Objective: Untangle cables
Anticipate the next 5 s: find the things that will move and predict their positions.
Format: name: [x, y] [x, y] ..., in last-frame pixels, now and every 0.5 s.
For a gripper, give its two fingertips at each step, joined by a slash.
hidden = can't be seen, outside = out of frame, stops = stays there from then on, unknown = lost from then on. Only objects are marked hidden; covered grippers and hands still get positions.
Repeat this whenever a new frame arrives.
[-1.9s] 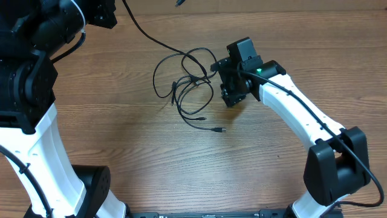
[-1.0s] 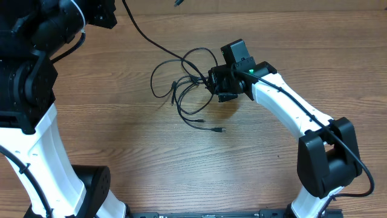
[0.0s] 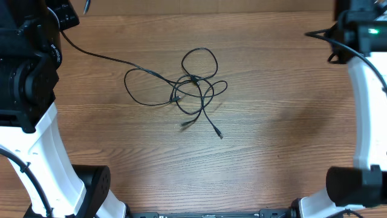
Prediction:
long black cable: [143, 74] [148, 71] [151, 73] [151, 73] [156, 69] [167, 59] [178, 48] [154, 57] [136, 62] [147, 65] [158, 69]
black USB cable: [201, 102] [201, 101] [201, 101] [200, 101] [210, 96] [236, 85] [261, 74] [302, 78] [314, 87] [299, 77] [283, 67]
short looped black cable: [196, 75] [196, 75] [196, 75] [196, 75] [205, 75] [226, 74] [248, 73] [259, 73] stops
robot's left gripper: outside outside [85, 12]/[85, 12] [85, 12]/[85, 12] [85, 12]/[85, 12] [83, 12]/[83, 12] [66, 10]/[66, 10] outside outside outside [105, 23]/[105, 23]
robot's right gripper: [352, 43]/[352, 43] [278, 58]/[287, 64] [225, 86]/[241, 95] [200, 75]/[213, 91] [201, 85]/[204, 91] [251, 86]/[251, 86] [352, 55]/[352, 55] outside outside outside [344, 42]/[344, 42]

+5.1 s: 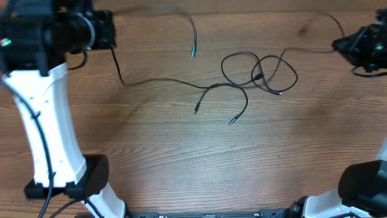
long black cable: [160, 70] [155, 92] [151, 96] [146, 94] [145, 94] [145, 94] [145, 94] [148, 93] [155, 90] [158, 88] [158, 84]
black USB cable: [279, 65] [278, 70] [276, 72] [273, 73] [272, 73] [272, 73] [272, 73] [271, 73] [269, 74] [269, 75] [269, 77]
robot's left gripper: [116, 33]/[116, 33] [129, 44]/[144, 44] [172, 55]/[191, 60] [178, 81]/[202, 80] [180, 85]/[204, 77] [153, 106]/[183, 91] [177, 100]/[202, 85] [178, 100]/[196, 84] [180, 89]/[180, 89] [187, 77]/[188, 77] [192, 80]/[192, 80]
robot's right gripper: [333, 45]/[333, 45] [327, 59]/[331, 62] [288, 68]/[306, 77] [272, 66]/[291, 79] [271, 69]/[289, 85] [272, 69]/[289, 86] [282, 59]/[295, 80] [283, 63]/[297, 83] [283, 65]/[297, 86] [276, 66]/[290, 89] [268, 74]/[280, 95]

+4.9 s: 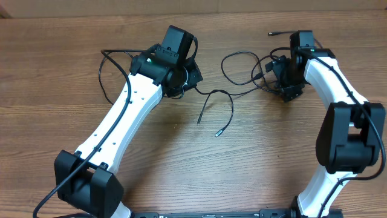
long black cable: [158, 85] [157, 83] [151, 82] [126, 81] [123, 88] [141, 86] [145, 87] stops
black USB cable: [270, 77] [270, 77] [273, 77] [293, 74] [345, 83] [375, 91] [366, 92] [359, 93] stops
robot's left gripper: [192, 81]/[192, 81] [189, 73]/[189, 73] [181, 75]/[181, 75] [113, 66]/[113, 66] [146, 70]/[146, 70] [171, 74]/[171, 74] [170, 76]/[170, 76] [170, 76]/[170, 76] stops
robot's right gripper: [269, 73]/[281, 95] [270, 70]/[279, 87] [274, 84]/[274, 84] [342, 66]/[342, 66] outside outside outside [382, 31]/outside [285, 47]/[313, 53] [249, 57]/[276, 56] [243, 69]/[269, 68]

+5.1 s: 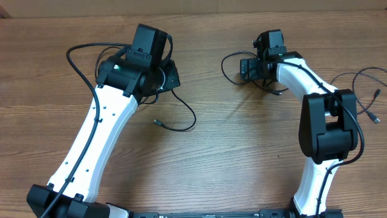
long black cable: [145, 88] [145, 88] [145, 88] [145, 88] [145, 88] [151, 85] [181, 65] [216, 88] [211, 86] [208, 85] [208, 85]
short looped black cable: [259, 73] [259, 79] [259, 85] [266, 85] [301, 72] [343, 91] [334, 98] stops
robot's left gripper: [169, 80]/[169, 80] [169, 80]/[169, 80] [168, 81]/[168, 81] [168, 81]/[168, 81] [168, 81]/[169, 81] [170, 77]/[170, 77] [215, 57]/[216, 57] [184, 82]/[201, 85] [128, 84]/[145, 75] [124, 87]/[141, 77] [124, 89]/[141, 79]
robot's right gripper: [243, 71]/[269, 69] [249, 86]/[270, 87] [259, 93]/[261, 93] [260, 94]/[260, 94] [347, 52]/[347, 52] [383, 57]/outside [307, 50]/[327, 61] [283, 57]/[308, 65] [237, 72]/[263, 74] [191, 83]/[215, 97] [189, 87]/[206, 109]

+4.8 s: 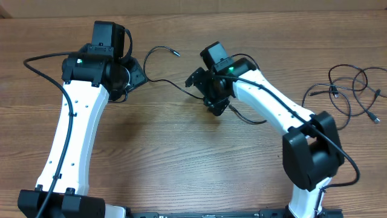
long black cable: [208, 85] [207, 84] [207, 84] [207, 84] [207, 84] [207, 84] [213, 82] [305, 76] [316, 88] [327, 99] [327, 99]
robot's left gripper: [124, 88]/[141, 78] [125, 90]/[142, 80] [126, 90]/[142, 80] [113, 95]/[131, 84] [84, 114]/[111, 100] [89, 115]/[116, 101] [90, 115]/[117, 101] [91, 115]/[118, 101] [93, 114]/[119, 100] [106, 83]/[139, 76] [111, 117]/[145, 116]
robot's right gripper: [190, 88]/[209, 109] [197, 95]/[199, 98] [261, 67]/[263, 68] [218, 79]/[238, 73] [173, 101]/[186, 80] [174, 106]/[185, 89] [202, 82]/[202, 82] [356, 35]/[356, 35] [386, 46]/outside [323, 50]/[354, 55] [265, 95]/[295, 93]

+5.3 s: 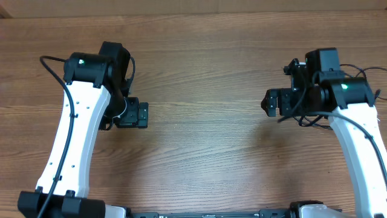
robot's left gripper: [107, 128]/[142, 127] [92, 132]/[131, 130] [87, 167]/[126, 165] [87, 167]/[126, 165] [87, 167]/[126, 165] [87, 167]/[126, 165] [87, 167]/[126, 165] [87, 167]/[126, 165] [87, 167]/[126, 165] [87, 165]/[126, 163] [90, 138]/[127, 137]
robot's right gripper: [264, 105]/[295, 104] [282, 118]/[319, 111] [283, 134]/[319, 128] [284, 135]/[320, 129] [293, 120]/[336, 109] [286, 119]/[327, 111] [277, 120]/[312, 115] [272, 124]/[305, 119] stops

